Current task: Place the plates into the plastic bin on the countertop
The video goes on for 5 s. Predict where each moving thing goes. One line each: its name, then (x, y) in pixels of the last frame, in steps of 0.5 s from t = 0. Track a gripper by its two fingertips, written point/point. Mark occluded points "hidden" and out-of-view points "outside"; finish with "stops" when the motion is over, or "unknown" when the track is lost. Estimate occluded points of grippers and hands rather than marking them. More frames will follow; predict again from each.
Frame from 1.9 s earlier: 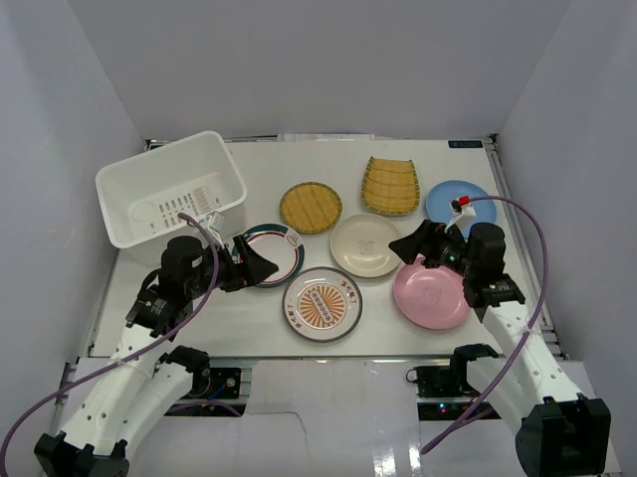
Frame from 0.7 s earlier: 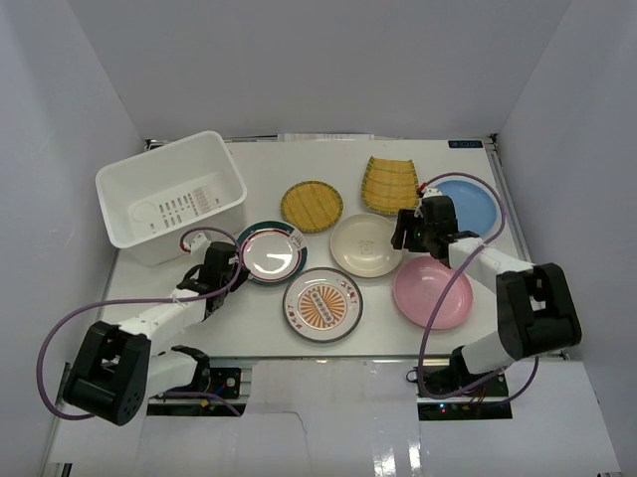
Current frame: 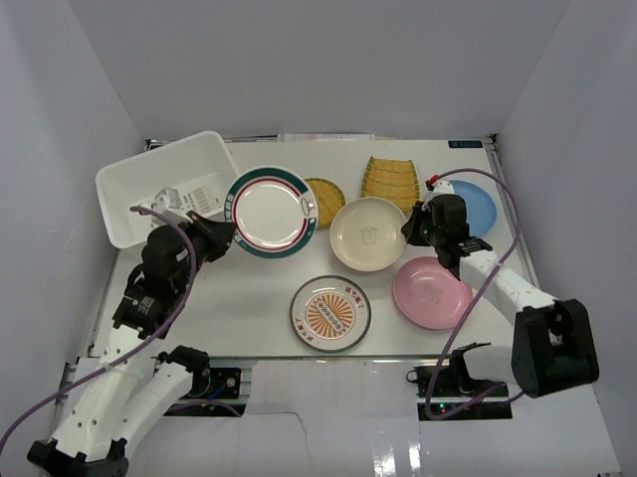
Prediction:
green-rimmed white plate: (271, 212) (174, 182) hidden hidden (189, 210) (189, 210) (189, 210) (189, 210) (189, 210) hidden hidden
cream plate: (368, 234) (352, 210) (264, 191) (198, 196) (183, 213) stops
orange sunburst plate: (330, 313) (330, 313) (330, 313) (330, 313) (330, 313) (338, 311) (333, 298) (283, 198) (199, 179) (185, 197) (181, 215)
round bamboo plate: (314, 204) (314, 204) (314, 204) (314, 204) (314, 204) (314, 204) (314, 204) hidden (320, 189) (271, 169) (212, 186)
left gripper: (233, 232)/(235, 226) (159, 204)/(161, 197) (182, 220)/(186, 207) (211, 254)/(221, 238) (252, 297)/(269, 285) (292, 309)/(303, 301) (297, 299)/(300, 294) (244, 222)/(248, 215) (174, 206)/(178, 200) (162, 220)/(170, 198) (166, 185)/(174, 156)
right gripper: (401, 230)/(405, 236) (388, 200)/(392, 207) (298, 178)/(302, 185) (228, 173)/(235, 188) (286, 192)/(295, 211) (343, 212)/(355, 225) (335, 216)/(348, 229) (333, 212)/(337, 220) (341, 201)/(346, 206) (296, 174)/(300, 179) (232, 184)/(238, 191)

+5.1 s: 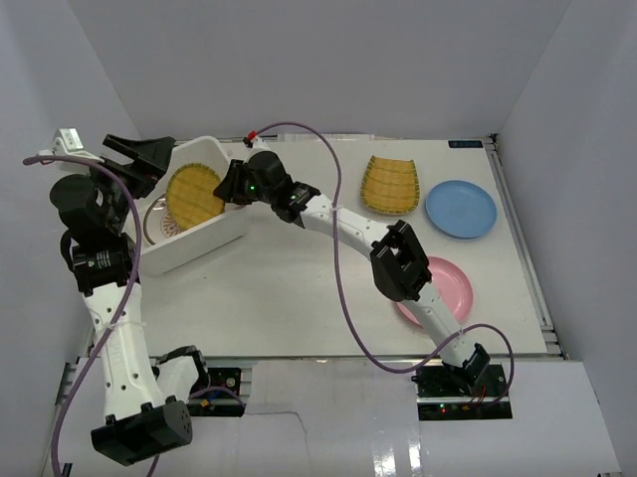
round bamboo plate: (195, 197) (185, 207) (174, 218) (171, 221) (171, 221) (171, 221) hidden (165, 222) hidden (165, 222) (165, 222)
rectangular bamboo plate: (390, 185) (390, 185) (390, 185) (389, 185) (366, 172) (241, 112) (186, 207) (187, 210) hidden (187, 210) (187, 210)
blue plate: (461, 209) (461, 209) (461, 209) (465, 207) (454, 180) (388, 134) (224, 157) (206, 180) (197, 200) stops
pink plate: (433, 292) (433, 292) (433, 292) (433, 292) (433, 292) (433, 292) (433, 292) (433, 292) (433, 292) (433, 292) (412, 270)
left gripper: (167, 167)/(174, 139) (255, 180)/(258, 157) (342, 192)/(341, 175) (365, 193)/(365, 187) (341, 180)/(342, 174) (211, 139)/(214, 130) (168, 223)/(169, 214) (166, 194)/(169, 173) (230, 215)/(251, 193) (361, 283)/(383, 280) (374, 271)/(378, 267)
right gripper: (213, 192)/(220, 200) (326, 206)/(335, 218) (438, 220)/(450, 235) (474, 233)/(478, 239) (482, 203)/(481, 211) (429, 146)/(433, 153) (265, 147)/(269, 153) (241, 167)/(246, 176) (257, 180)/(268, 197) (418, 174)/(427, 202) (413, 200)/(425, 228)

